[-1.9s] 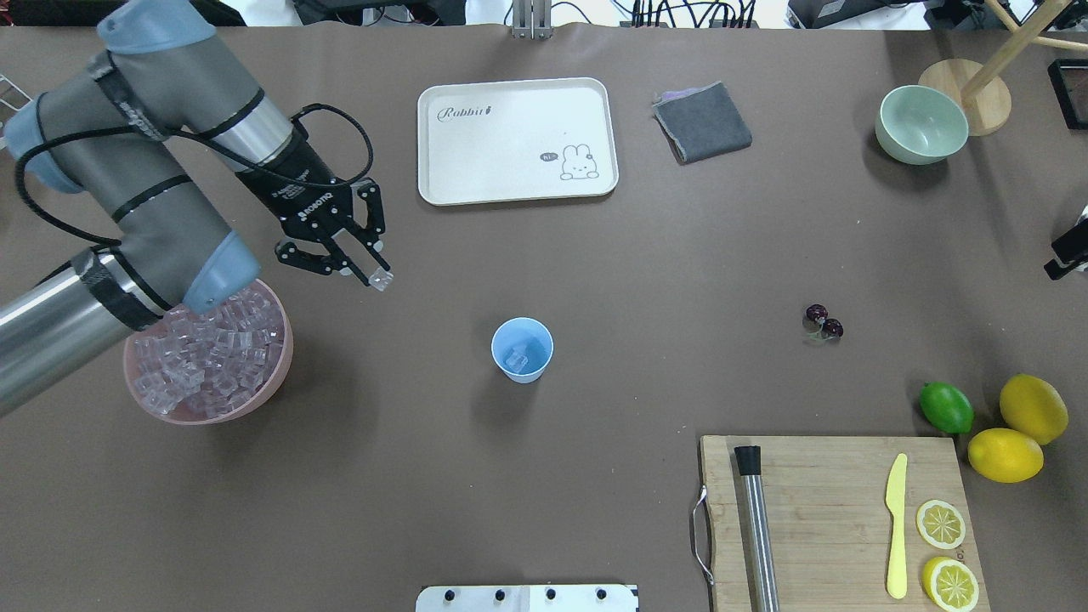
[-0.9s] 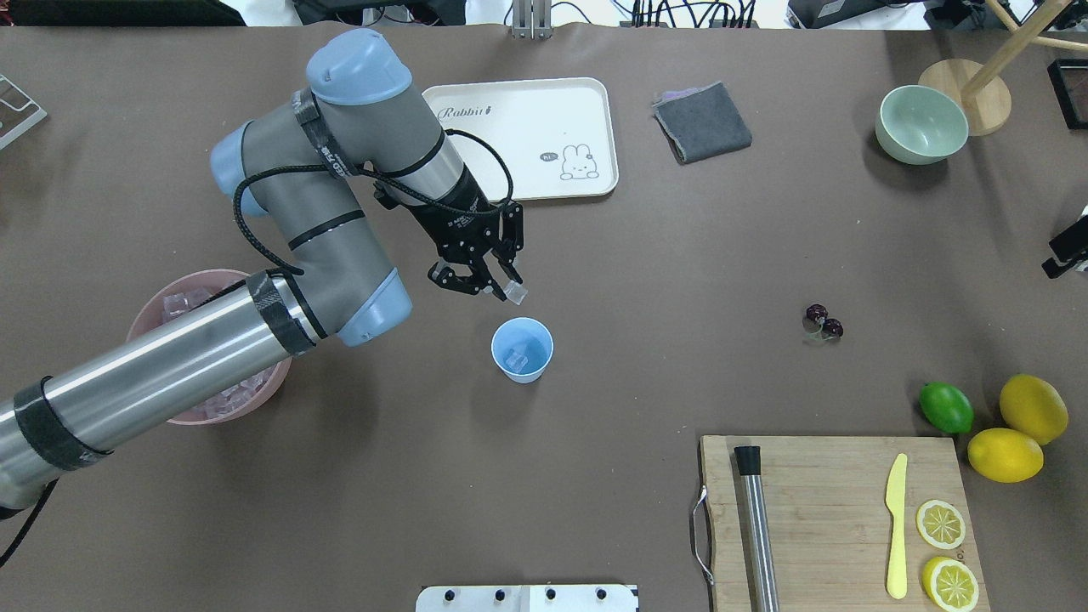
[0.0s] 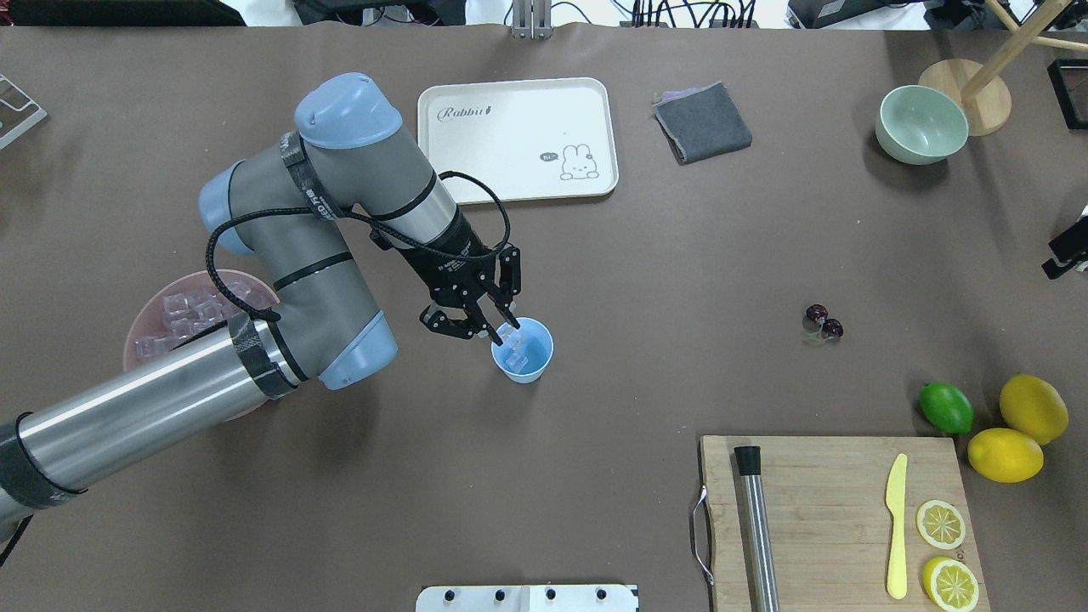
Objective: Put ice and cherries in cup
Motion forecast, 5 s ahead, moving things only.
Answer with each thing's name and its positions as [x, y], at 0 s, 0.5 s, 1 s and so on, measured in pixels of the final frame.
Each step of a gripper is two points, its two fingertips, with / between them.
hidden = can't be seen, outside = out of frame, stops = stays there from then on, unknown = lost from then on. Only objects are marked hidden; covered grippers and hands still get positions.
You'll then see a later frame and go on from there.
clear ice cube: [507, 333] [514, 346] [515, 355] stops
robot's left gripper: [499, 341]/[513, 328] [504, 352]/[518, 339] [483, 353]/[524, 316] [411, 314]/[465, 270] [315, 260]/[377, 226] [200, 264]/[278, 266] [152, 314]/[218, 347] [162, 351]/[215, 390] [141, 363]/[188, 404] stops

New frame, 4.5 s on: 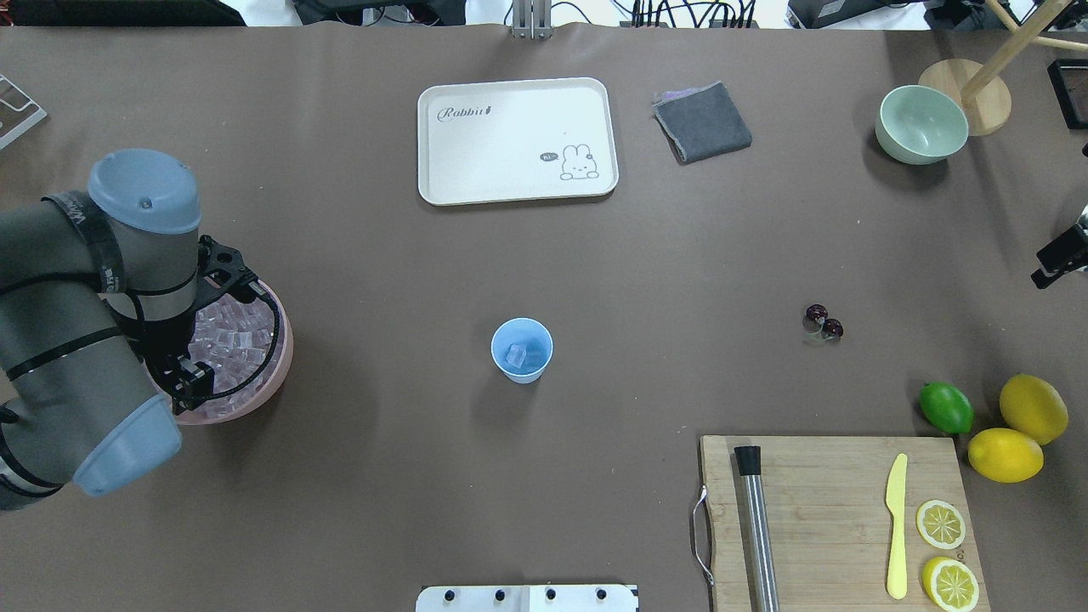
clear ice cube: hidden hidden hidden hidden hidden hidden hidden hidden hidden [253, 315] [335, 298]
robot's left gripper: [135, 368]/[180, 407] [137, 370]/[182, 408] [141, 377]/[182, 410] [142, 384]/[180, 414] [141, 384]/[180, 414] [138, 380]/[183, 414] [146, 383]/[182, 410] [154, 382]/[179, 402] [169, 356]/[197, 373] [225, 318]/[257, 328] [326, 297]/[359, 296]

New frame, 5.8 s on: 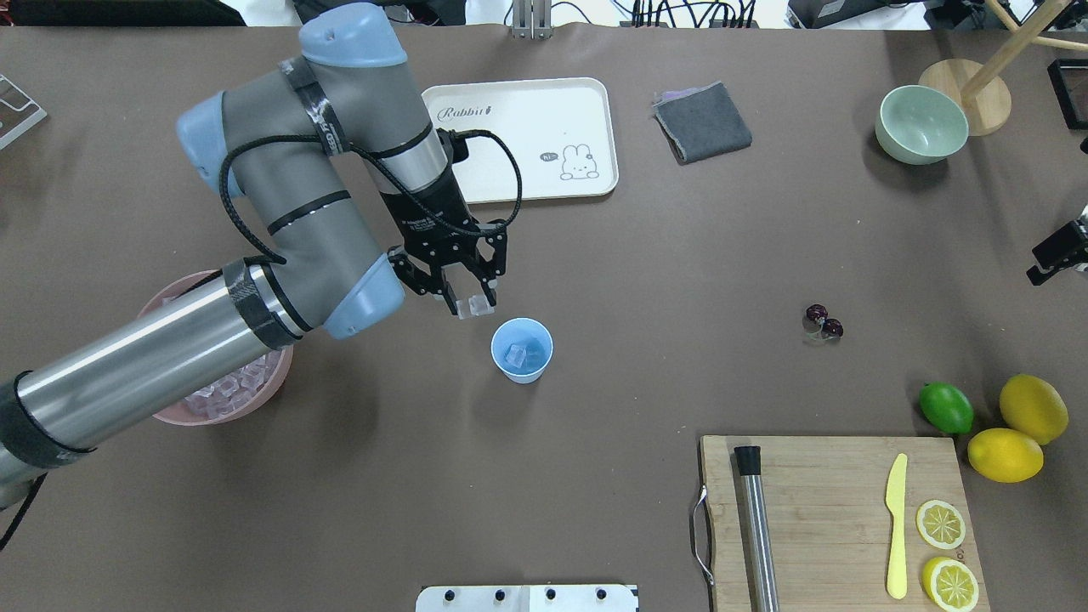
clear ice cube: [474, 306] [513, 345] [523, 350] stops
robot's left gripper: [457, 309]/[489, 302] [497, 352]/[529, 345] [510, 350]/[542, 342] [497, 346]/[557, 332] [453, 314]/[517, 296] [326, 206]/[388, 186] [123, 127]/[192, 133] outside outside stops
robot's right gripper: [1036, 278]/outside [1035, 279]/outside [1035, 279]/outside [1035, 279]/outside [1032, 277]/outside [985, 267]/[1048, 260] [912, 250]/[977, 247] [843, 262]/[908, 259] [803, 274]/[867, 266] [803, 282]/[862, 277] [800, 285]/[860, 289]

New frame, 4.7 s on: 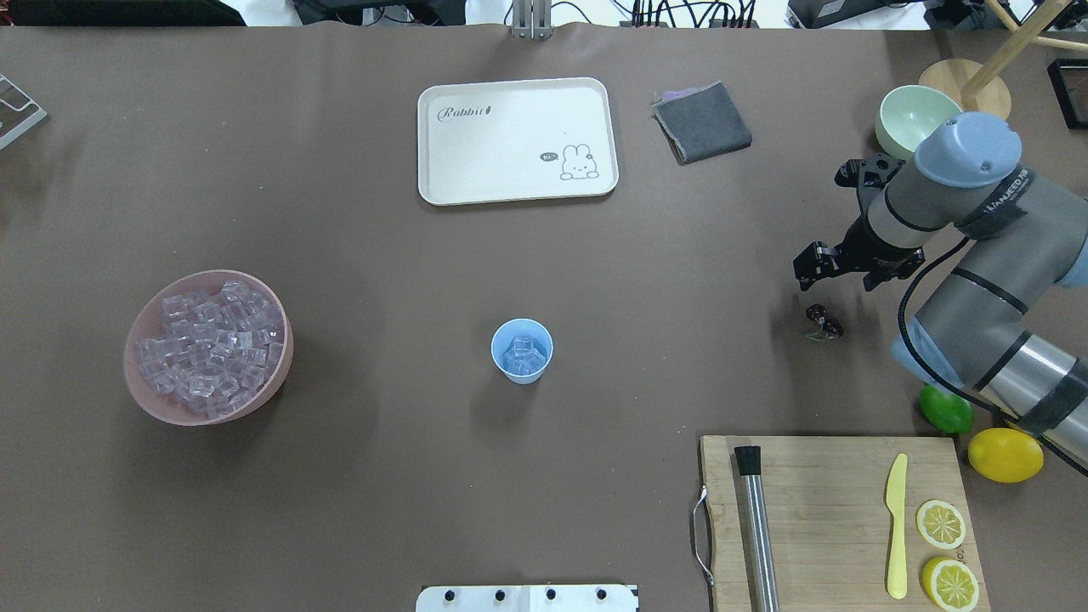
pair of dark cherries: [823, 323] [823, 323] [823, 323] [823, 323] [823, 323] [820, 327] [803, 326] [744, 309] [685, 293] [624, 306] [559, 357]
robot's right gripper: [805, 284]/[864, 284] [804, 289]/[864, 294] [802, 307]/[863, 313] [796, 313]/[857, 318] [796, 318]/[857, 322] [803, 322]/[837, 325] [805, 321]/[817, 323] [761, 306]/[772, 309] [699, 275]/[707, 278] [616, 298]/[624, 302] [557, 353]/[565, 356]

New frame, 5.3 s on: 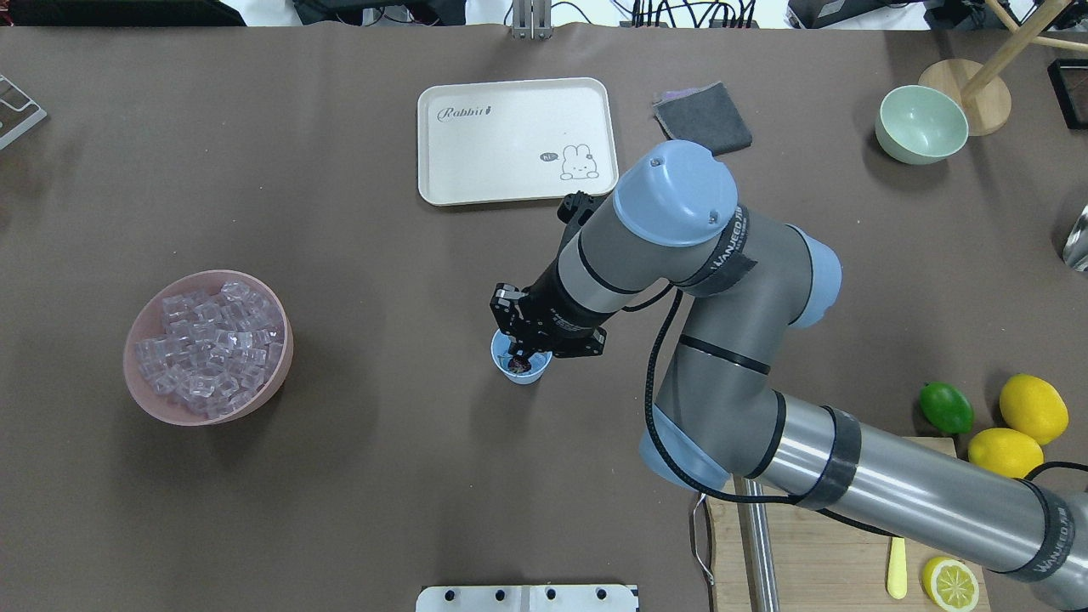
robot's right gripper: [518, 350]/[526, 353] [503, 338]/[511, 342] [506, 334]/[514, 337] [500, 333]/[545, 349] [524, 317]/[588, 340] [652, 290]/[720, 298] [868, 244]/[936, 235] outside outside outside outside

